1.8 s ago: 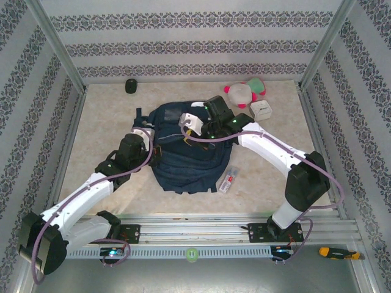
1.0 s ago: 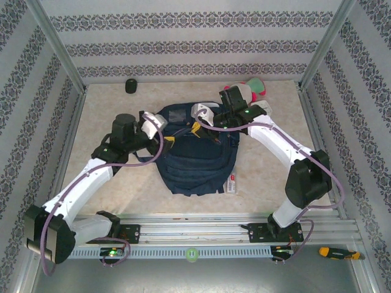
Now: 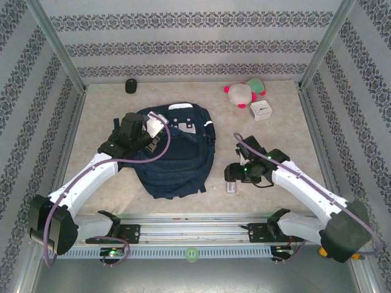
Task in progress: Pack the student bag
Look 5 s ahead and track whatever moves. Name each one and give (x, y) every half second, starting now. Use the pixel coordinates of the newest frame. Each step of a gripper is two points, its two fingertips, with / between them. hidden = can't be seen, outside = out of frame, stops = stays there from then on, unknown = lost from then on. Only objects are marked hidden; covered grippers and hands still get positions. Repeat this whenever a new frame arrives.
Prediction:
navy blue backpack: (174, 150) (175, 150) (176, 150) (177, 150) (178, 151) (178, 151) (179, 151) (180, 151) stops
clear plastic case with red label: (232, 181) (232, 181) (227, 174) (203, 149) (177, 147) (177, 147) (177, 148) (180, 148) (184, 148) stops
robot's left gripper: (160, 130)/(160, 131) (160, 132)/(161, 133) (162, 133)/(163, 134) (164, 135)/(165, 135) (167, 136)/(168, 137) (167, 135)/(168, 136) (171, 138)/(172, 139) (155, 138)/(166, 145) (153, 148)/(160, 159) (156, 155)/(160, 165) (163, 159)/(163, 160)
robot's right gripper: (228, 177)/(242, 178) (224, 181)/(239, 182) (225, 174)/(234, 174) (202, 161)/(205, 154) (180, 153)/(179, 142) (183, 150)/(182, 134) (184, 140)/(186, 130) (195, 137)/(195, 136) stops

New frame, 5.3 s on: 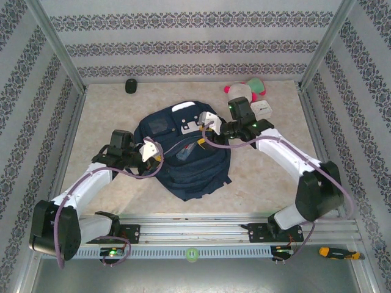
navy blue backpack: (183, 150) (183, 150) (183, 150) (184, 149) (184, 149) (184, 147) (184, 145) (185, 143) stops
robot's left gripper: (162, 160)/(162, 160) (165, 162)/(165, 162) (168, 166)/(168, 166) (170, 167)/(170, 167) (173, 168)/(173, 168) (182, 173)/(182, 173) (181, 156)/(189, 167) (181, 147)/(184, 163) (186, 154)/(186, 154) (188, 154)/(188, 154) (192, 152)/(192, 153)
robot's right gripper: (198, 142)/(200, 131) (180, 161)/(188, 155) (182, 156)/(188, 156) (181, 154)/(193, 154) (191, 161)/(199, 164) (190, 155)/(192, 156) (196, 143)/(204, 146) (198, 156)/(206, 155) (200, 163)/(209, 160) (195, 168)/(203, 165) (196, 158)/(205, 157)

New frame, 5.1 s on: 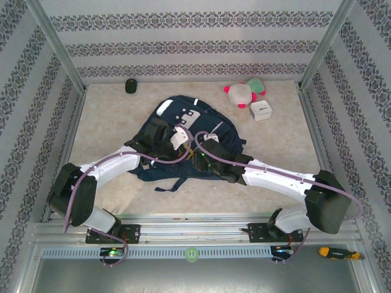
robot's left gripper: (192, 153)/(192, 153) (194, 150)/(194, 150) (194, 145)/(197, 158) (195, 149)/(195, 156) (197, 152)/(197, 152) (199, 150)/(199, 150) (199, 149)/(199, 149) (192, 150)/(192, 150) stops
robot's right gripper: (197, 158)/(205, 157) (209, 154)/(210, 154) (211, 155)/(220, 155) (212, 156)/(221, 156) (205, 157)/(214, 157) (212, 152)/(212, 152) (221, 149)/(221, 149) (228, 152)/(236, 152) (215, 154)/(223, 152) (215, 148)/(224, 144) (212, 150)/(218, 146)

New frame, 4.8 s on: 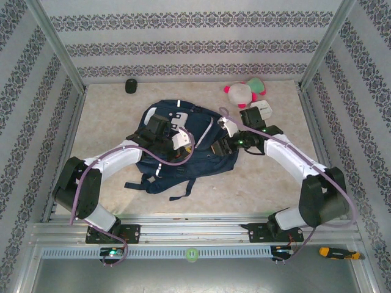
navy blue backpack: (186, 143) (185, 143) (180, 144) (177, 143) (176, 143) (176, 143) (175, 143) (173, 143) (174, 145) stops
robot's left gripper: (191, 152)/(191, 152) (189, 151)/(189, 151) (174, 145)/(177, 156) (191, 149)/(192, 158) (191, 156)/(191, 156) (183, 156)/(183, 156) (167, 150)/(170, 161) (182, 148)/(185, 161) (184, 153)/(184, 154) (182, 157)/(183, 159) (187, 146)/(191, 162)
robot's right gripper: (213, 148)/(220, 143) (213, 150)/(213, 150) (199, 160)/(199, 160) (200, 159)/(200, 159) (209, 152)/(209, 152) (215, 142)/(215, 142) (204, 152)/(204, 152) (204, 153)/(204, 153) (213, 146)/(213, 146) (215, 142)/(215, 142) (214, 140)/(214, 140)

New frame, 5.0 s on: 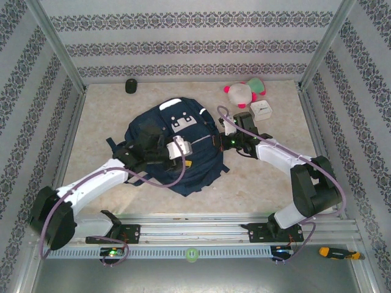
navy blue backpack: (177, 146) (177, 146) (177, 146) (177, 146) (177, 146) (185, 142) (194, 138) stops
robot's left gripper: (186, 147)/(190, 162) (194, 154)/(194, 155) (193, 155)/(193, 156) (189, 155)/(189, 156) (168, 140)/(181, 151) (155, 160)/(168, 160) (162, 143)/(175, 143) (118, 137)/(142, 137) (117, 147)/(138, 148) (111, 135)/(132, 133) (113, 136)/(134, 136)
robot's right gripper: (214, 140)/(214, 140) (213, 141)/(213, 141) (213, 140)/(213, 140) (212, 138)/(212, 138) (220, 133)/(229, 131) (206, 150)/(213, 149) (211, 155)/(221, 156) (253, 133)/(274, 135) (256, 145)/(276, 145) (251, 136)/(271, 136) (253, 134)/(273, 134)

